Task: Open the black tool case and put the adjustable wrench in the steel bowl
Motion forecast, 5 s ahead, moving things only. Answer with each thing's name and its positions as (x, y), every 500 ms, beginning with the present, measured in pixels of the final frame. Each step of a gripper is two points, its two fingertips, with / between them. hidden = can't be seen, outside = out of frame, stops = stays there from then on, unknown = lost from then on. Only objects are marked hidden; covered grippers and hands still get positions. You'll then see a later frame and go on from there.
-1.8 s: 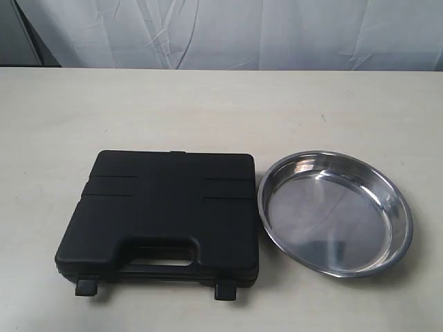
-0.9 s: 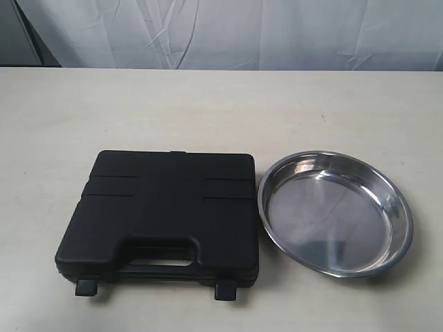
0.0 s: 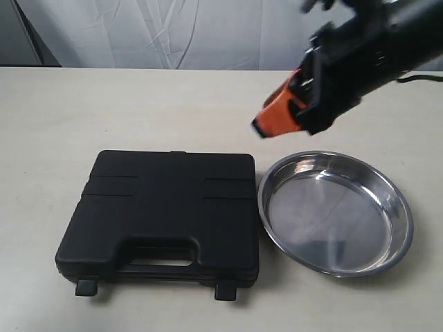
black tool case: (161, 218) (161, 218) (161, 218) (161, 218) (161, 218) (150, 217) (139, 216) (138, 203) (137, 176) (151, 153) (166, 131)
adjustable wrench: hidden hidden hidden hidden hidden hidden hidden hidden (154, 193) (166, 170) (178, 147)
robot's right gripper: (253, 128)/(267, 105) (165, 285)/(166, 237) (150, 298)/(153, 253) (151, 303)/(154, 259) (153, 297)/(154, 267) (154, 290)/(155, 274) (122, 254)/(124, 238) (131, 214)/(132, 199) (123, 140)/(123, 128) (134, 69)/(134, 56) (165, 70)/(165, 59)

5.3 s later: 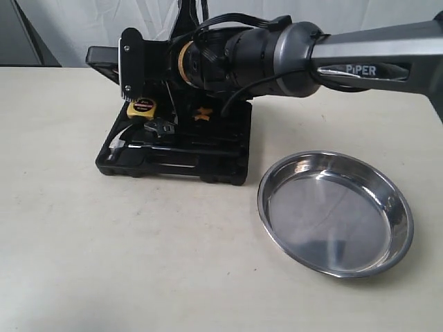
black tool case: (174, 118) (170, 124) (165, 126) (165, 126) (157, 138) (150, 151) (143, 163) (139, 175) (132, 184) (131, 175) (181, 150)
adjustable wrench: (186, 133) (181, 138) (176, 140) (174, 147) (169, 160) (165, 173) (159, 186) (154, 202) (139, 220) (108, 233) (157, 187)
steel bowl: (335, 214) (335, 214) (335, 214) (335, 214) (335, 214) (335, 214) (335, 214) (335, 214) (335, 214) (337, 214) (347, 216)
robot's right gripper: (171, 70)/(171, 60) (160, 83)/(160, 73) (159, 77)/(159, 66) (156, 62)/(157, 50) (157, 61)/(158, 49) (139, 68)/(140, 56) (140, 89)/(140, 75) (139, 76)/(139, 61) (124, 80)/(129, 64) (154, 45)/(164, 36) (207, 42)/(215, 35)

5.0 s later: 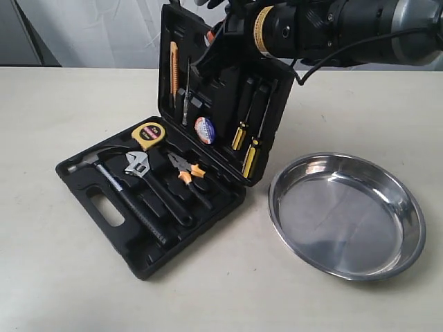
black tool case: (181, 150) (187, 150) (188, 172) stops
robot's right gripper: (207, 42)/(215, 35) (221, 55)/(249, 32) (234, 18)/(262, 3) (248, 88)/(249, 88) (214, 179)/(214, 179) (150, 211)/(150, 211) (96, 141)/(96, 141) (96, 78)/(96, 78) (131, 66)/(131, 66) (189, 116)/(189, 116) (177, 154)/(177, 154)

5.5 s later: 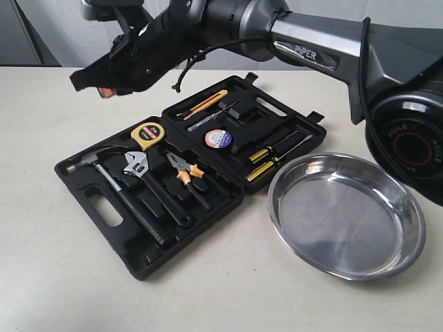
adjustable wrench: (157, 187) (157, 187) (157, 187) (157, 187) (157, 187) (157, 187) (157, 187) (157, 186) (156, 186) (162, 187) (161, 169)
robot's right gripper: (103, 96)/(103, 96) (182, 88)/(182, 88) (195, 148)/(195, 148) (146, 201)/(167, 187) (144, 211)/(165, 190) (140, 185)/(162, 165) (142, 194)/(163, 176) (142, 201)/(164, 185) (147, 201)/(166, 188) (147, 191)/(159, 183) (145, 175)/(157, 166)

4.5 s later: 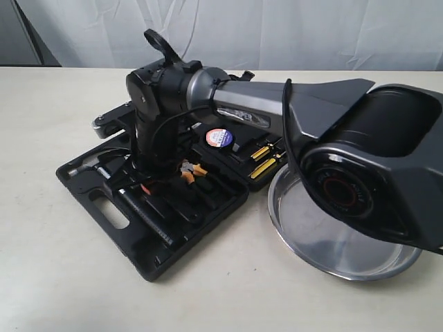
adjustable wrench: (162, 187) (161, 169) (184, 122) (268, 160) (352, 199) (338, 228) (338, 223) stops
robot's right gripper: (147, 191)/(159, 183) (145, 175)/(157, 166) (168, 119)/(182, 109) (294, 158)/(310, 152) (333, 187)/(348, 183) (325, 191)/(356, 182) (399, 72)/(399, 72) outside outside outside outside

